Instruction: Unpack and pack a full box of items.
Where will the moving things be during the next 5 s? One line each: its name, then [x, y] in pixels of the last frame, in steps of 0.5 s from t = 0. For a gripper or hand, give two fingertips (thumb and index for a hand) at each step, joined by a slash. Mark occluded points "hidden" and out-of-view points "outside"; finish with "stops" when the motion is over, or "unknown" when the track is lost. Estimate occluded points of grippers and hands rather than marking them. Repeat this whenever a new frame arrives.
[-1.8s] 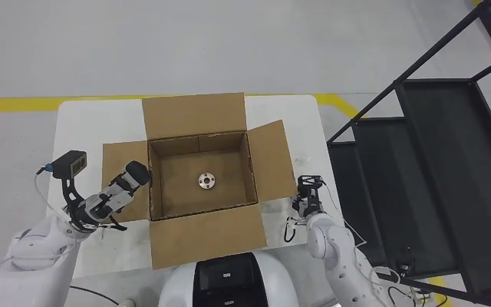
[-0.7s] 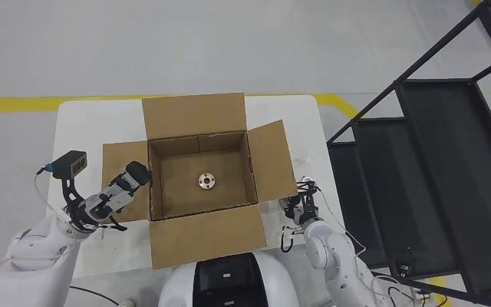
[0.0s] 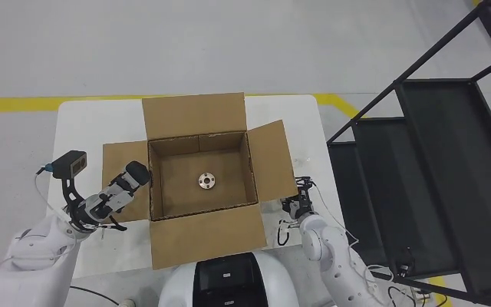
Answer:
dark metal cylinder: [291, 204] [308, 200] [321, 176] [237, 173] hidden hidden hidden hidden hidden hidden [226, 167]
robot's left gripper: [148, 166]/[129, 198] [148, 166]/[129, 198] [148, 166]/[129, 198] [148, 166]/[129, 198] [148, 166]/[129, 198] [136, 152]/[122, 167] stops
robot's right gripper: [280, 195]/[297, 193] [300, 193]/[318, 192] [312, 174]/[337, 173] [209, 178]/[229, 163] [202, 172]/[220, 158] [200, 164]/[217, 151] [202, 166]/[217, 155] [213, 162]/[228, 154] [209, 167]/[231, 154] [198, 169]/[238, 147] [245, 166]/[293, 150]

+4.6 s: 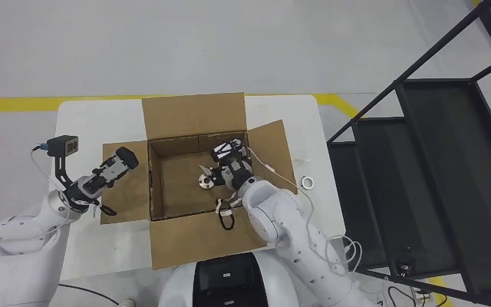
silver metal ring: [308, 183] hidden hidden [308, 183] [308, 183] [308, 183] [308, 183] [308, 183] [309, 181] [314, 175] [319, 169]
robot's right gripper: [197, 170]/[239, 146] [259, 169]/[306, 156] [273, 178]/[318, 168] [277, 182]/[318, 174] [285, 184]/[323, 173] [306, 178]/[342, 181] [307, 187]/[323, 189] [308, 181]/[318, 183] [307, 181]/[318, 184] [310, 181]/[312, 181] [322, 171]/[323, 172]

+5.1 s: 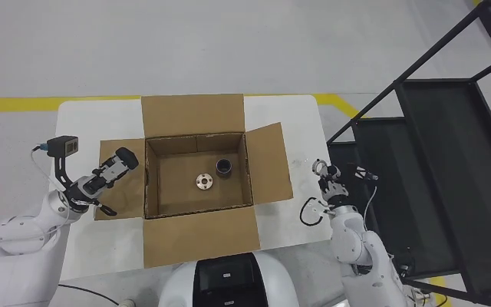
silver metal ring: [320, 167] [280, 169] [239, 170] [212, 171] [196, 173] [181, 175] [185, 175] stops
robot's right gripper: [323, 166]/[324, 166] [281, 154]/[282, 154] [222, 164]/[223, 164] [219, 166]/[219, 166] [195, 163]/[196, 162] [184, 169]/[184, 168] [183, 170]/[184, 169] [176, 181]/[193, 155] [170, 201]/[197, 160] [166, 225]/[190, 175] [169, 226]/[193, 178]

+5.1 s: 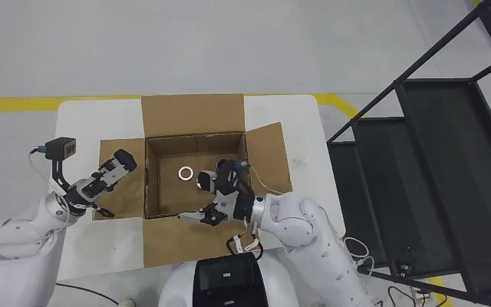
robot's left gripper: [134, 155]/[124, 171] [97, 165]/[84, 178] [96, 165]/[83, 175] [81, 158]/[87, 156] [114, 170]/[117, 163] [126, 169]/[109, 170] [157, 172]/[148, 184] [173, 171]/[181, 190] [169, 167]/[174, 190] [144, 163]/[135, 189] [137, 165]/[126, 193]
robot's right gripper: [179, 222]/[200, 177] [275, 193]/[268, 170] [296, 186]/[285, 167] [307, 169]/[303, 162] [287, 165]/[289, 168] [278, 173]/[269, 174] [239, 191]/[239, 187] [223, 196]/[233, 190] [251, 190]/[255, 182] [261, 230]/[271, 224] [256, 235]/[245, 228]

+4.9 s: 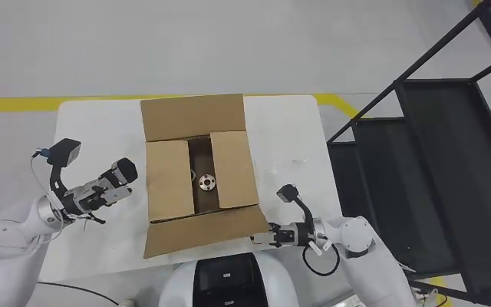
cardboard box: [201, 177] [199, 166] [199, 166] [199, 166] [199, 167] [197, 173] [199, 180] stops
robot's left gripper: [138, 165]/[128, 193] [135, 161]/[125, 188] [167, 184]/[169, 212] [163, 184]/[169, 208] [160, 182]/[165, 206] [162, 184]/[170, 208] [166, 182]/[172, 209] [158, 173]/[168, 190] stops
robot's right gripper: [254, 239]/[250, 232] [236, 193]/[232, 192] [234, 179]/[236, 177] [244, 126]/[249, 128] [240, 105]/[252, 112] [230, 110]/[236, 114] [231, 152]/[237, 145] [232, 157]/[241, 150] [257, 153]/[268, 145] [272, 166]/[293, 160] [273, 165]/[296, 160]

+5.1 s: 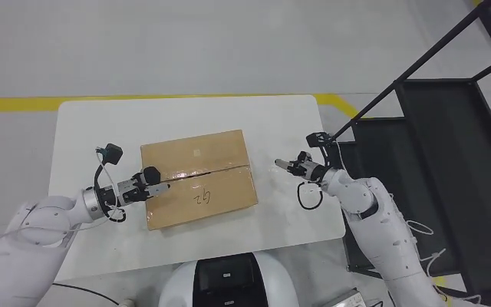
piece of clear tape: hidden hidden hidden [295, 164] [292, 163] [292, 162] [269, 160] [216, 162] [196, 165] [193, 168] [190, 171]
robot's right gripper: [274, 162]/[300, 157] [275, 164]/[307, 158] [278, 167]/[307, 161] [280, 165]/[303, 161] [287, 160]/[289, 160] [293, 156]/[293, 156] [271, 157]/[271, 157] [220, 157]/[220, 157] [198, 163]/[198, 163] [194, 164]/[194, 165] [190, 167]/[190, 167]

